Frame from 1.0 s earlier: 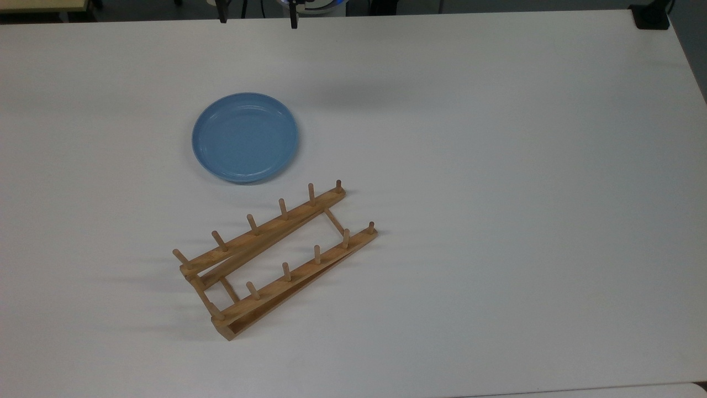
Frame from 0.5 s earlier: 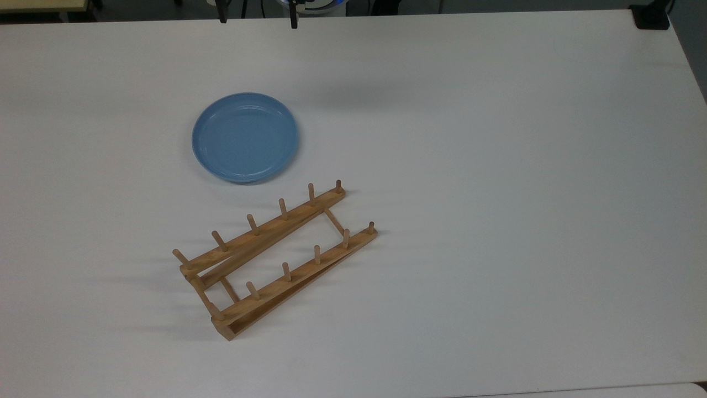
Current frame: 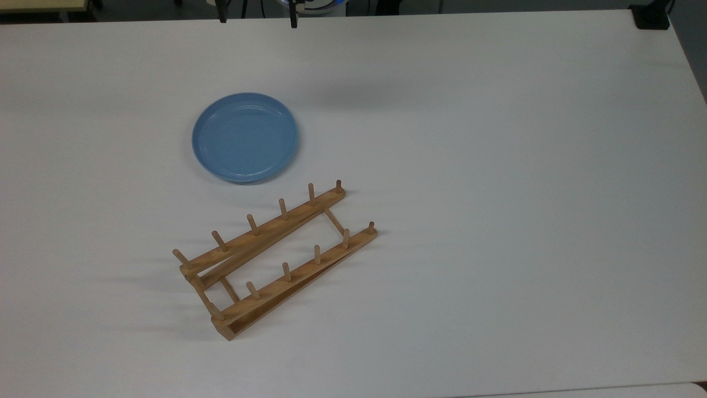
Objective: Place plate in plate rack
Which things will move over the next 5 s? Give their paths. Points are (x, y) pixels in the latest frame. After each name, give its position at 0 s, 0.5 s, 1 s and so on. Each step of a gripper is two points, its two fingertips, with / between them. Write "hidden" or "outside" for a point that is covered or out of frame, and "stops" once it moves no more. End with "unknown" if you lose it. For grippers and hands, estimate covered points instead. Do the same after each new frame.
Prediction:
blue plate: (245, 138) (245, 138) (245, 138) (245, 138) (245, 138) (245, 140) (245, 148) (239, 156) (221, 147) (244, 126) (310, 132)
gripper: (226, 20)/(289, 25) (204, 17)/(264, 10) (151, 80)/(204, 75) (166, 134)/(213, 129) (172, 142)/(214, 145) (190, 146)/(203, 148) (196, 150)/(204, 152) (193, 152)/(197, 152) (172, 137)/(174, 138) (171, 93)/(175, 94) (243, 78)/(247, 79)

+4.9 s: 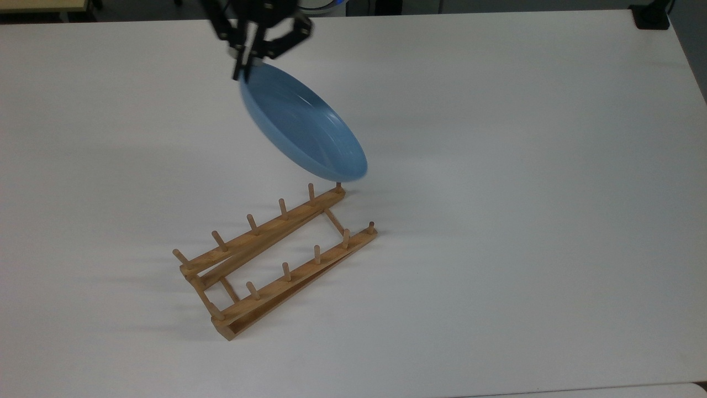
blue plate: (303, 122) (344, 182) (362, 191) (348, 193) (340, 198) stops
gripper: (229, 75)/(233, 76) (299, 129)/(302, 131) (325, 143)/(327, 145) (312, 147)/(314, 149) (309, 157)/(311, 159) (293, 146)/(316, 166) (298, 84)/(350, 124) (315, 33)/(366, 65) outside/(343, 20) (227, 18)/(289, 17) (224, 26)/(286, 24)

